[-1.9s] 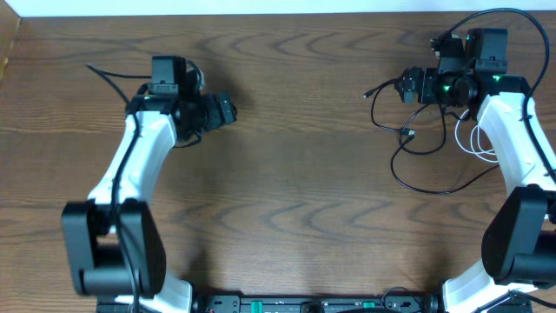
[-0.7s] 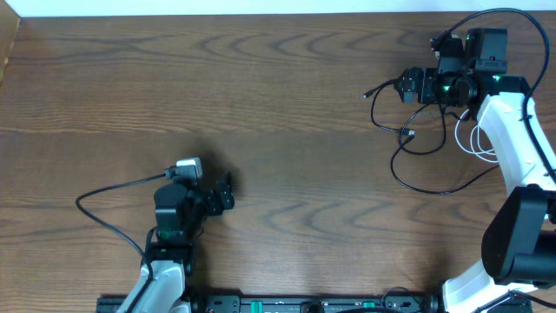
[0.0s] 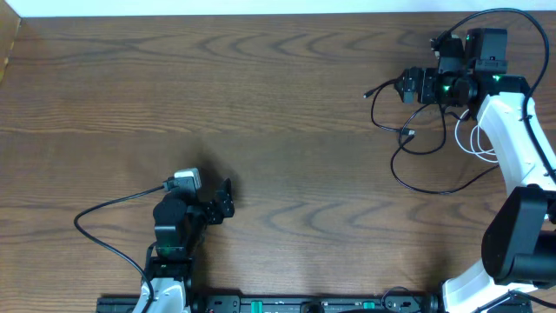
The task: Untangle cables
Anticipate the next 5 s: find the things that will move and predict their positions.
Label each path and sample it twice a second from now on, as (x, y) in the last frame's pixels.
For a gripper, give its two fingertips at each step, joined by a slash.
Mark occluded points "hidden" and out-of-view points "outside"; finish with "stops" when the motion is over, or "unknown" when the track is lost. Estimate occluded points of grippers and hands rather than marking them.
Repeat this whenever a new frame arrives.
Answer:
robot's left gripper: (194, 185)/(230, 182) (193, 192)/(229, 189) (180, 180)/(219, 179) (175, 176)/(216, 177) stops

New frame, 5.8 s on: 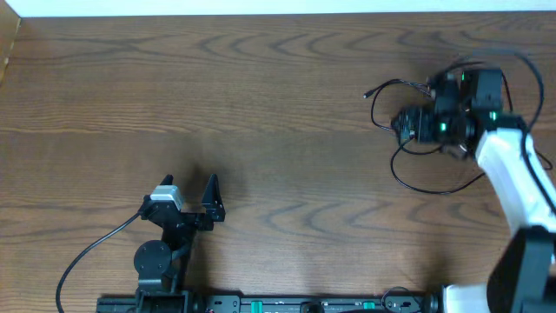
robot's right gripper: (392, 122)/(429, 124) (390, 173)/(427, 175) (389, 192)/(426, 193) (386, 214)/(422, 215) (387, 212)/(425, 210) (390, 212)/(429, 206) (396, 204)/(437, 196) (400, 197)/(444, 187) (410, 180)/(460, 167) (403, 181)/(450, 169) (403, 181)/(449, 170)

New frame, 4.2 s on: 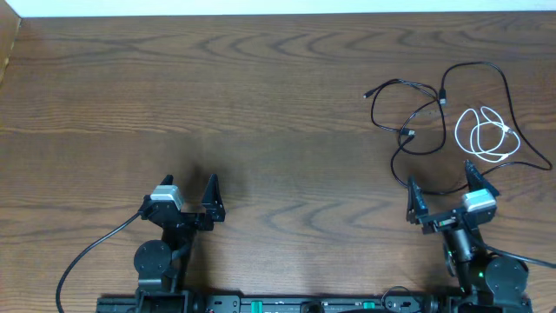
robot's right gripper: (410, 177)/(460, 163) (407, 177)/(455, 164) (403, 181)/(449, 170) (406, 180)/(452, 170) (449, 168)/(493, 183) (420, 174)/(469, 174) stops

